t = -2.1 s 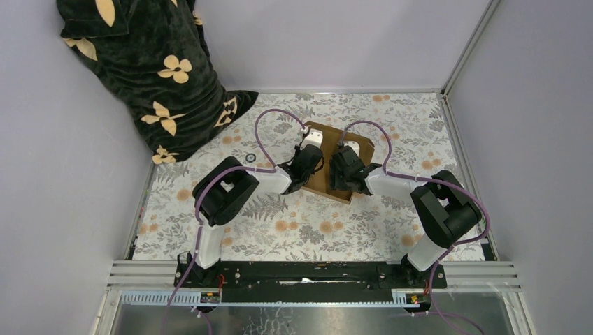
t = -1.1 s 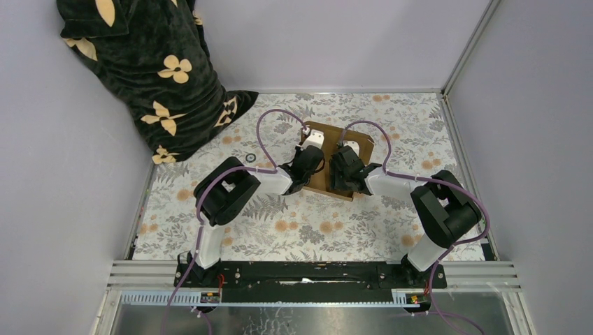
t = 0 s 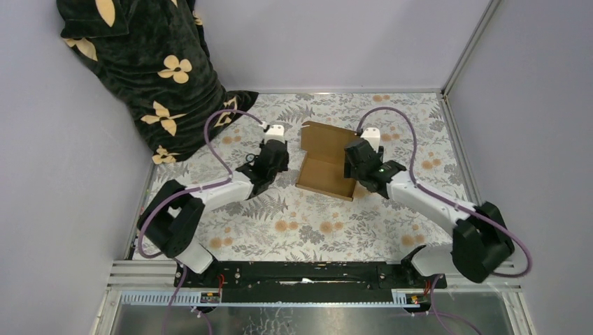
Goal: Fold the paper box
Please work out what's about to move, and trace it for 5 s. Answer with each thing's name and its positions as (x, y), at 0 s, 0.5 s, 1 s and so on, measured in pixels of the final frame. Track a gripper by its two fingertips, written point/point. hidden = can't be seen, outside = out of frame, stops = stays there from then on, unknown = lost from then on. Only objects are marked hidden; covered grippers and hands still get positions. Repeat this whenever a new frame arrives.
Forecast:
robot's left gripper: (277, 155)/(284, 155) (267, 156)/(278, 155) (251, 167)/(275, 163) (250, 159)/(267, 155) (240, 157)/(256, 153) (243, 155)/(259, 151) (243, 157)/(256, 154) (244, 158)/(257, 155) (247, 158)/(259, 155) (249, 157)/(258, 155) (252, 160)/(260, 159)
robot's right gripper: (351, 167)/(369, 168) (342, 170)/(360, 169) (331, 192)/(347, 189) (327, 199)/(343, 196) (319, 196)/(335, 193) stops

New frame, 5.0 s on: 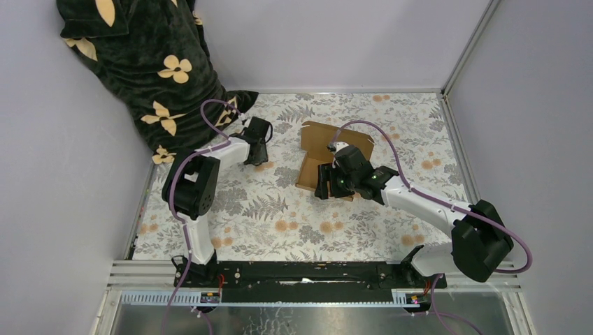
brown cardboard box: (333, 161) (338, 162) (341, 162) (343, 157) (346, 157) stops
robot's left gripper: (253, 160)/(261, 159) (262, 159)/(268, 159) (272, 148)/(284, 147) (283, 148)/(296, 148) (286, 151)/(300, 152) (291, 154)/(305, 156) (293, 153)/(307, 154) (295, 152)/(307, 154) stops
robot's right gripper: (316, 194)/(332, 191) (319, 189)/(335, 186) (326, 185)/(345, 183) (338, 174)/(358, 173) (350, 171)/(370, 170) (363, 169)/(385, 167) stops

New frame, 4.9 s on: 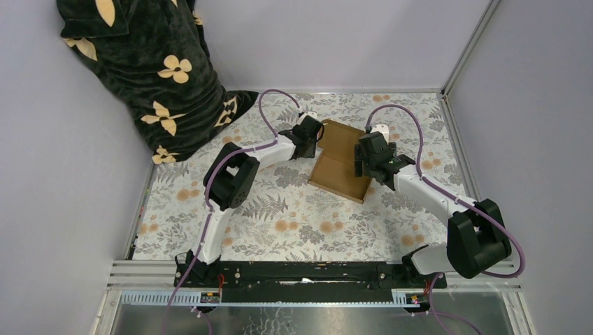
robot's left gripper: (299, 151)/(308, 152) (298, 151)/(307, 152) (293, 157)/(302, 158) (292, 163)/(301, 164) (292, 166)/(301, 167) (291, 168)/(300, 169) (290, 168)/(299, 169) (291, 167)/(300, 168) (294, 165)/(303, 166) (300, 161)/(309, 162) (314, 159)/(323, 161)

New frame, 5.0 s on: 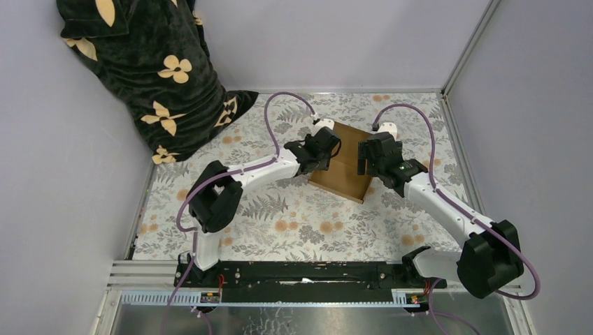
brown cardboard box: (347, 161) (347, 161) (347, 161) (347, 161) (347, 161) (347, 161) (347, 161) (341, 159) (327, 155) (319, 153) (319, 153)
small dark-rimmed round chip: hidden hidden (328, 178) (328, 178) (328, 178) (328, 178) (328, 178) (322, 175) (309, 171) (301, 167) (301, 167)
robot's left gripper: (313, 159)/(322, 161) (323, 168)/(332, 170) (323, 165)/(337, 168) (297, 151)/(324, 155) (281, 178)/(305, 182) (277, 157)/(298, 155) (273, 149)/(293, 146) (272, 152)/(292, 149) (271, 152)/(291, 149) (284, 127)/(301, 130) (282, 121)/(297, 126)
robot's right gripper: (363, 165)/(386, 165) (365, 165)/(389, 165) (366, 166)/(389, 166) (366, 167)/(394, 165) (360, 179)/(386, 179) (378, 169)/(405, 174) (384, 186)/(405, 193) (370, 178)/(388, 183) (344, 174)/(364, 175) (342, 144)/(359, 141) (354, 151)/(364, 148)

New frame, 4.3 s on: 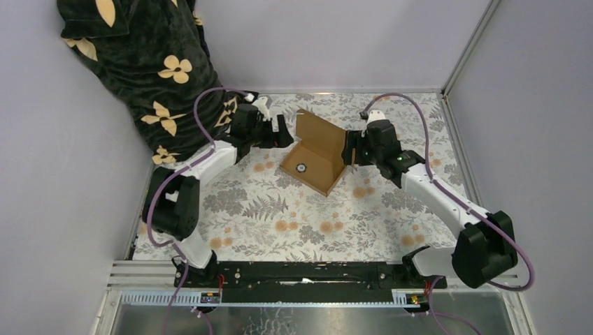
robot's left gripper: (273, 139)/(293, 139) (282, 123)/(299, 128) (285, 121)/(299, 126) (287, 121)/(300, 126) (288, 120)/(300, 126) (289, 120)/(301, 126) (289, 120)/(301, 126) (290, 120)/(301, 126) (290, 119)/(301, 125) stops
robot's right gripper: (343, 154)/(362, 153) (350, 151)/(365, 147) (354, 152)/(362, 150) (353, 147)/(358, 146) (353, 147)/(357, 146) (353, 147)/(358, 145) (353, 142)/(358, 141) stops

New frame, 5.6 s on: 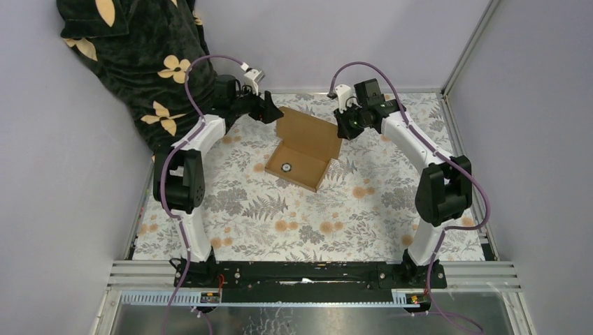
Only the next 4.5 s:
small dark-rimmed round chip: (286, 167) (288, 167) (290, 170) (293, 177) (295, 177) (294, 176) (293, 176) stops
robot's left gripper: (269, 105)/(281, 111) (272, 106)/(282, 112) (275, 115)/(283, 121) (281, 132)/(290, 137) (277, 135)/(289, 140) (261, 127)/(273, 131) (264, 118)/(270, 122) (272, 116)/(277, 119) (269, 76)/(288, 90) (280, 111)/(287, 116)

